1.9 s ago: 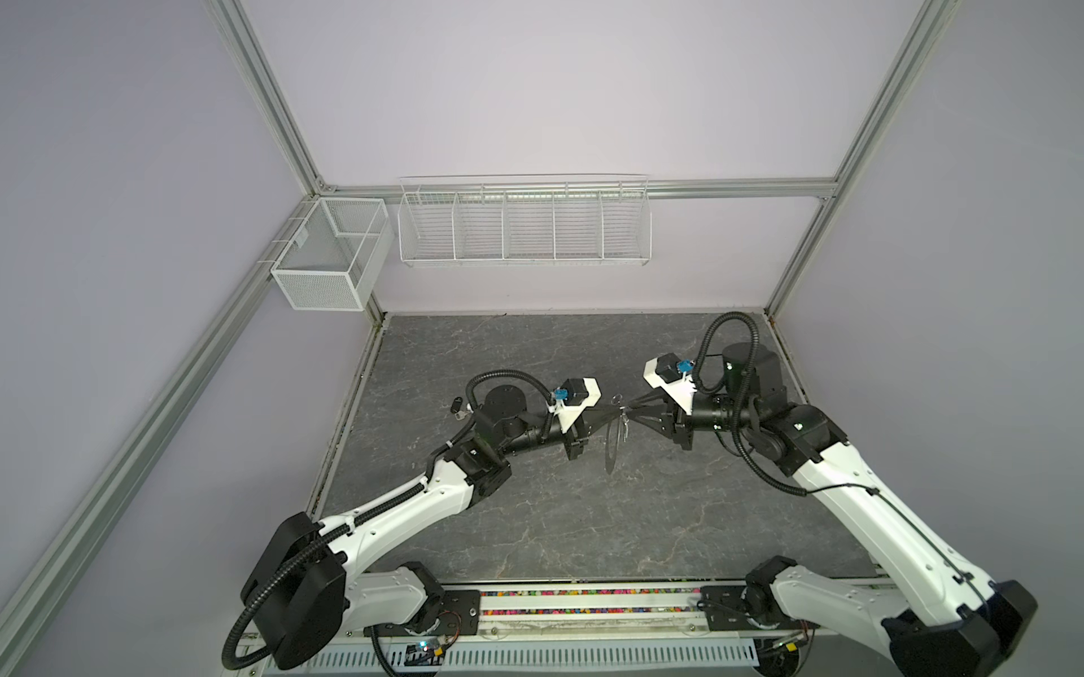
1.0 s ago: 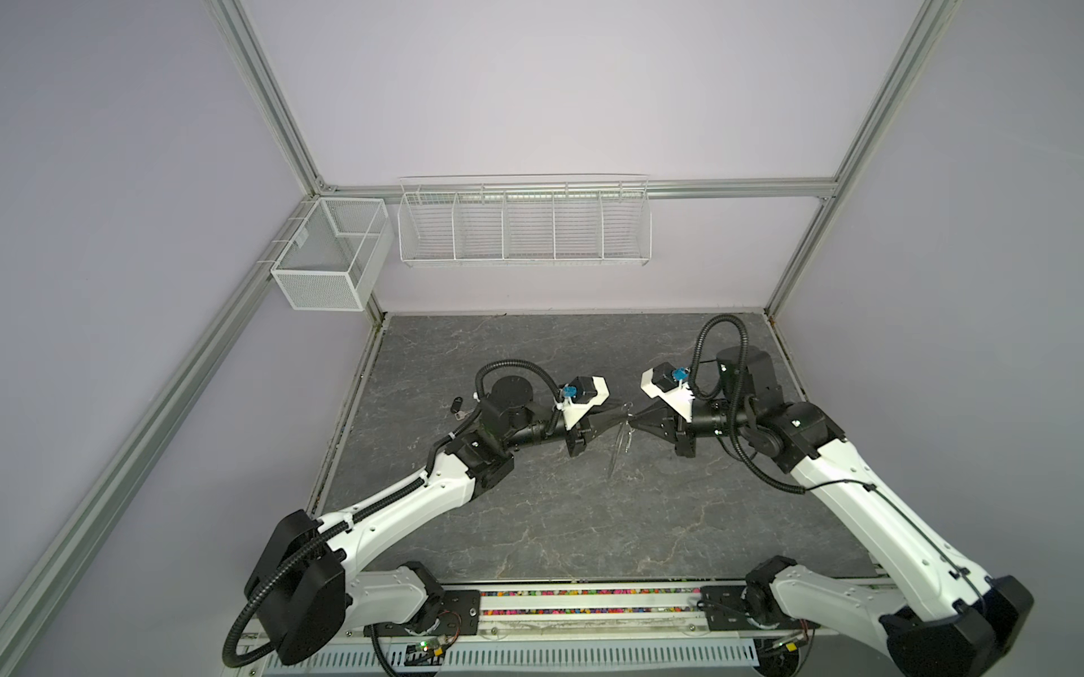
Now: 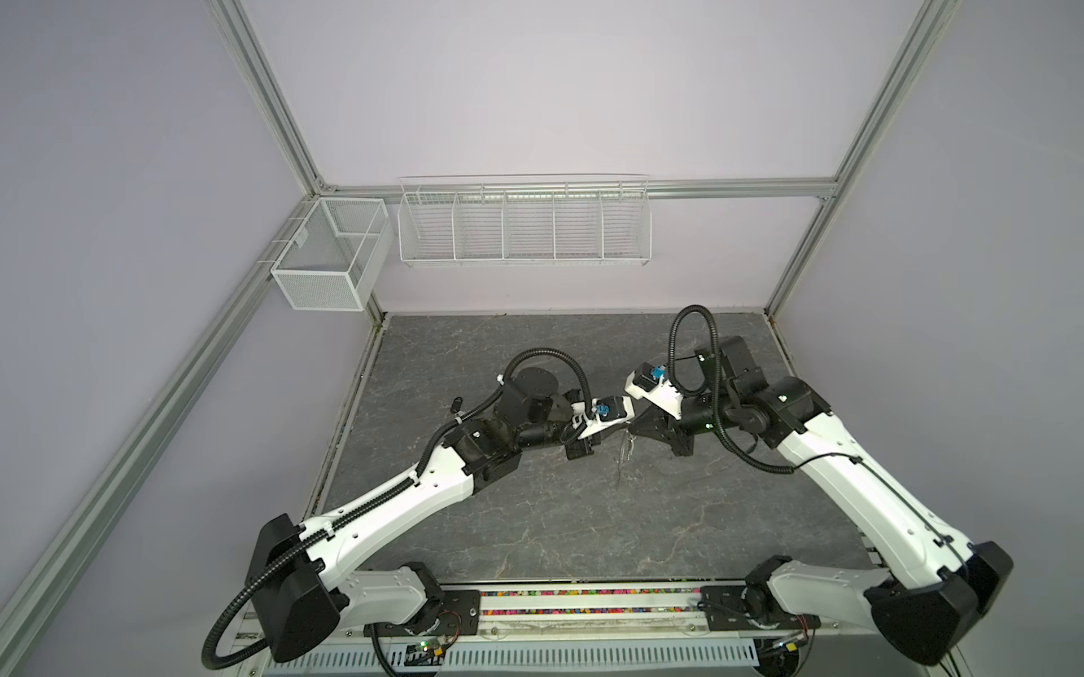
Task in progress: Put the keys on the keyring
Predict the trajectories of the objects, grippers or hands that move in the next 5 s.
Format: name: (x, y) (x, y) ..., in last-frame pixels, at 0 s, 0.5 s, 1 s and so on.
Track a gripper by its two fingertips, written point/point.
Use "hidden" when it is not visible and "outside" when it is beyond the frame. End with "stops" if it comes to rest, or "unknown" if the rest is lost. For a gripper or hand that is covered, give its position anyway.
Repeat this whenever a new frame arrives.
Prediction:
large flat metal keyring: (622, 454) (620, 454) (622, 446) (625, 436) (624, 428) (628, 420) (625, 420) (622, 420) (620, 421) (621, 428) (621, 435)
key with pale green tag: (630, 447) (629, 447) (630, 431) (633, 412) (637, 399) (638, 391) (636, 397) (634, 403) (632, 409) (632, 416) (632, 423)
robot's left gripper: (622, 413)/(625, 425) (626, 423)/(626, 424) (628, 421)/(629, 422) (627, 403)/(628, 404) (628, 390)/(628, 391) (629, 383)/(630, 385) (633, 382)/(633, 383) (631, 381)/(632, 382) (632, 392)/(632, 393) (632, 402)/(633, 403) (632, 405)/(633, 406)
robot's right gripper: (630, 431)/(631, 430) (629, 431)/(629, 430) (638, 427)/(646, 406) (639, 421)/(649, 402) (630, 411)/(639, 394) (632, 400)/(633, 398) (625, 403)/(625, 403) (625, 414)/(630, 402) (648, 416)/(655, 398) (638, 411)/(640, 401) (636, 407)/(637, 401)

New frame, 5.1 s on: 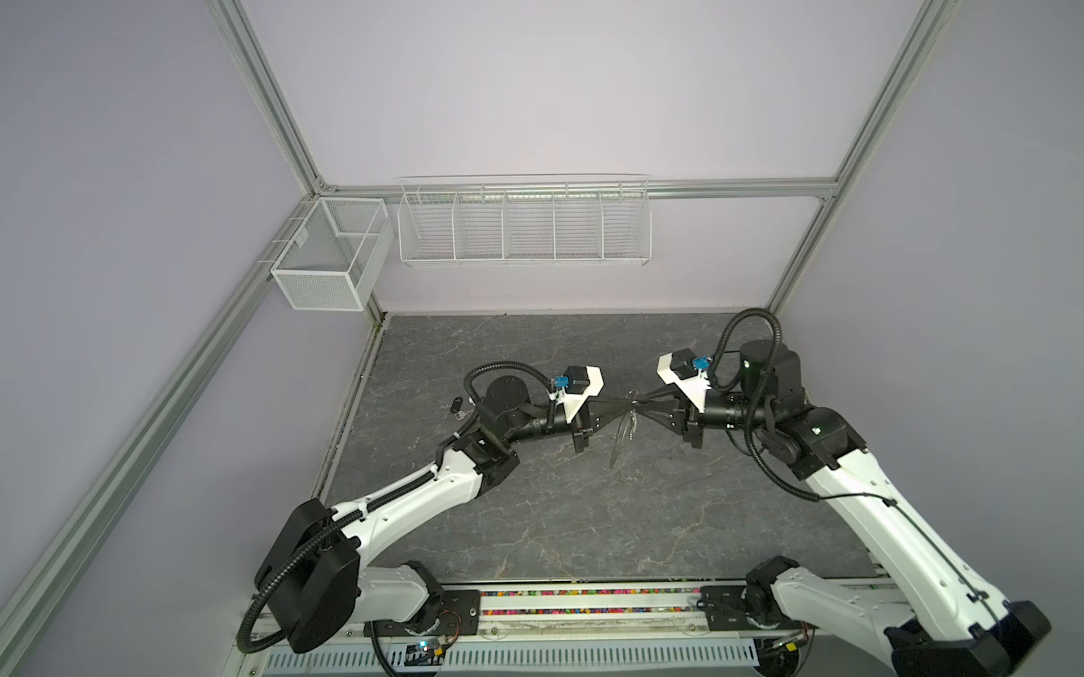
large flat metal keyring: (622, 437) (622, 440) (628, 445) (627, 445) (625, 445) (622, 445) (625, 436) (638, 429) stops
key with pale green tag: (632, 425) (632, 428) (640, 435) (641, 436) (641, 437) (640, 437) (642, 422) (647, 404) (650, 399) stops
robot's left gripper: (632, 404)/(632, 406) (632, 405)/(633, 407) (618, 385)/(623, 399) (630, 405)/(633, 419) (637, 410)/(639, 420) (639, 417)/(640, 418) (635, 411)/(635, 412) (638, 393)/(638, 394) (640, 388)/(640, 389) stops
robot's right gripper: (635, 409)/(637, 401) (636, 409)/(636, 408) (644, 415)/(644, 415) (646, 421)/(646, 420) (644, 423)/(644, 422) (643, 426)/(644, 422) (657, 425)/(669, 404) (644, 418)/(655, 400) (642, 406)/(650, 393) (643, 401)/(644, 399) (634, 405)/(635, 404)

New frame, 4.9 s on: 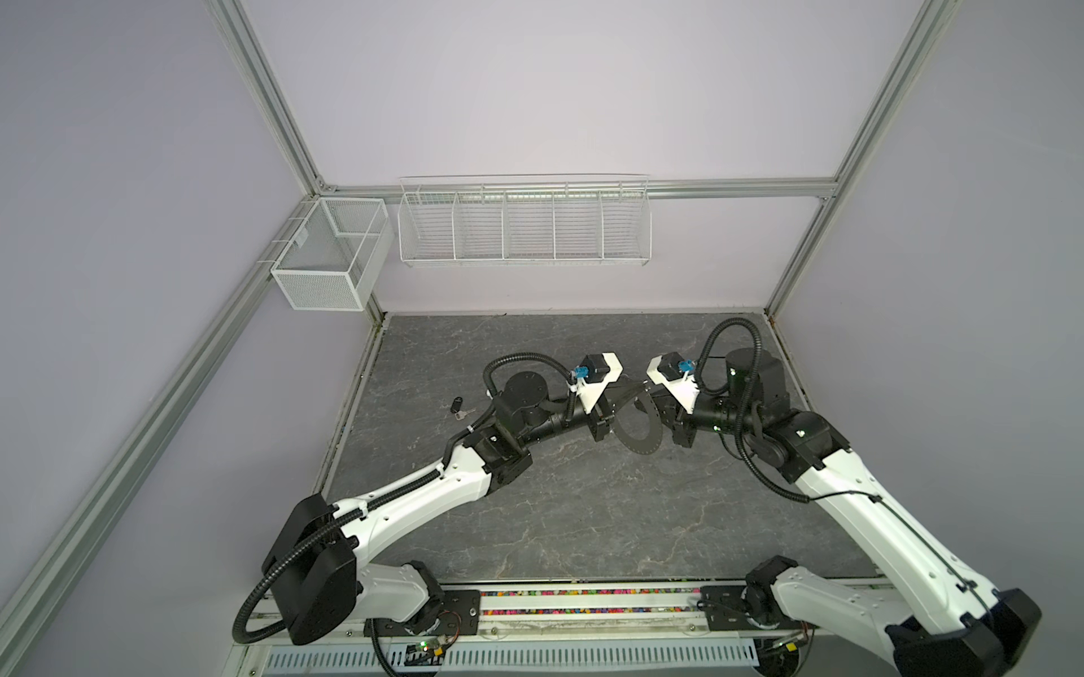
large flat metal keyring: (637, 423) (632, 427) (623, 427) (627, 438) (631, 446) (635, 450) (632, 454) (628, 459) (628, 459) (628, 460) (630, 441)
key with pale green tag: (647, 391) (644, 399) (642, 415) (644, 423) (645, 430) (645, 435) (645, 442) (643, 449) (642, 450) (643, 448) (645, 419)
robot's left gripper: (643, 385)/(643, 386) (643, 386)/(643, 387) (638, 397)/(638, 398) (640, 406)/(641, 407) (640, 407)/(640, 408) (630, 397)/(636, 413) (631, 400)/(635, 417) (636, 415)/(638, 428) (641, 427)/(641, 431) (644, 432)/(645, 433) (635, 409)/(635, 410)
robot's right gripper: (636, 404)/(636, 403) (632, 407)/(633, 404) (652, 415)/(658, 402) (645, 413)/(648, 405) (643, 415)/(645, 409) (645, 415)/(645, 414) (647, 427)/(647, 427) (642, 434)/(642, 433) (644, 436)/(644, 435) (645, 438)/(649, 419) (644, 430)/(653, 408)

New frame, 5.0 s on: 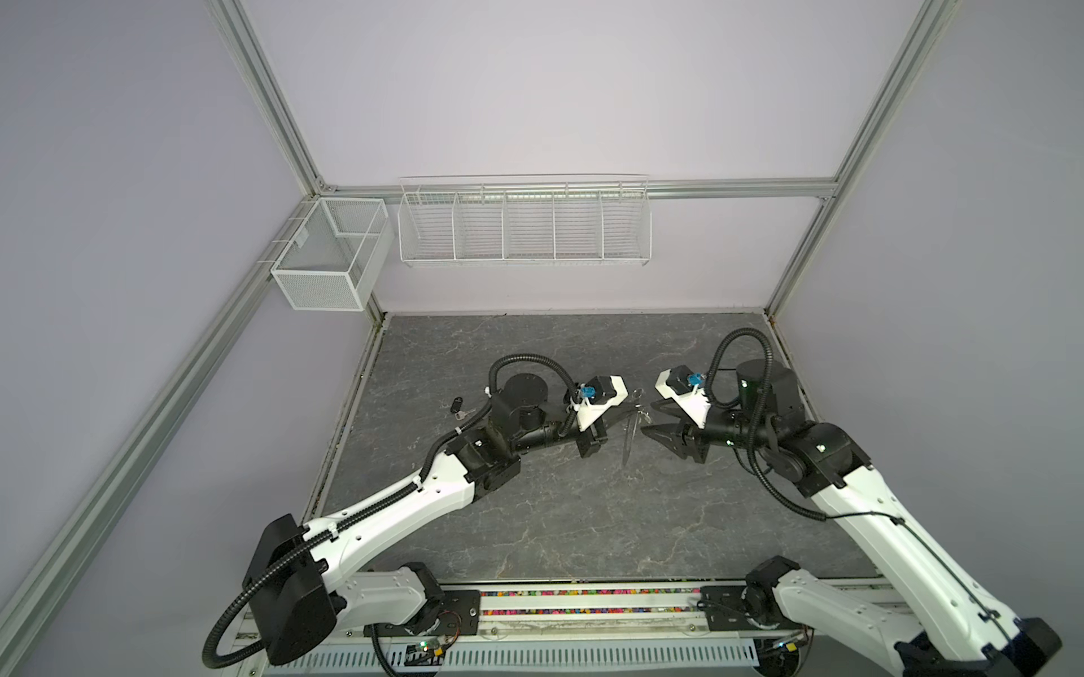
large flat metal keyring: (630, 438) (635, 435) (635, 435) (629, 432) (620, 438) (598, 430) (580, 424) (575, 431) (590, 438) stops
key with pale green tag: (645, 416) (644, 405) (642, 398) (642, 398) (644, 405) hidden hidden hidden (639, 449) stops
robot's left gripper: (635, 407)/(635, 409) (635, 398)/(635, 399) (635, 395)/(636, 396) (635, 396)/(636, 397) (632, 405)/(632, 407) (599, 387)/(612, 409) (498, 366)/(528, 376) (484, 380)/(514, 387) (492, 387)/(521, 395) stops
robot's right gripper: (642, 429)/(652, 407) (635, 412)/(638, 405) (628, 409)/(628, 408) (627, 414)/(628, 413) (642, 411)/(643, 410) (637, 405)/(637, 403) (572, 402)/(572, 401) (598, 427)/(599, 426) (627, 439)/(629, 436) (642, 435)/(650, 423) (578, 429)/(586, 420)

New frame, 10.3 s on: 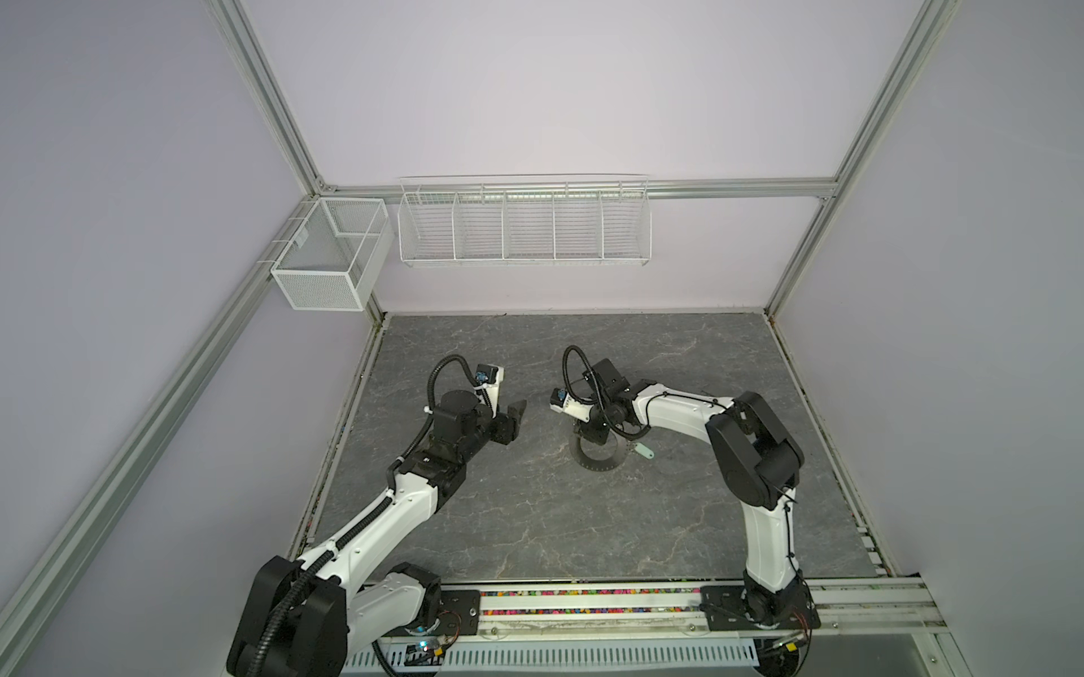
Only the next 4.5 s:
large flat metal keyring: (600, 445) (598, 445) (598, 445) (599, 444) (604, 453) (595, 465) (587, 478) stops
key with pale green tag: (644, 450) (644, 450) (644, 450) (644, 450) (646, 454) (611, 460) (577, 465) hidden hidden hidden
robot's left gripper: (498, 396)/(524, 403) (499, 397)/(525, 405) (500, 399)/(526, 407) (501, 400)/(526, 407) (501, 399)/(525, 407) (536, 420)/(547, 433) (565, 440)/(571, 458) (576, 446)/(579, 460) (582, 450)/(584, 460) (586, 458)/(586, 460)
robot's right gripper: (577, 430)/(579, 427) (574, 435)/(579, 423) (571, 435)/(575, 425) (574, 424)/(575, 422) (579, 437)/(580, 436) (580, 442)/(580, 441) (588, 454)/(588, 453) (590, 461)/(590, 460) stops

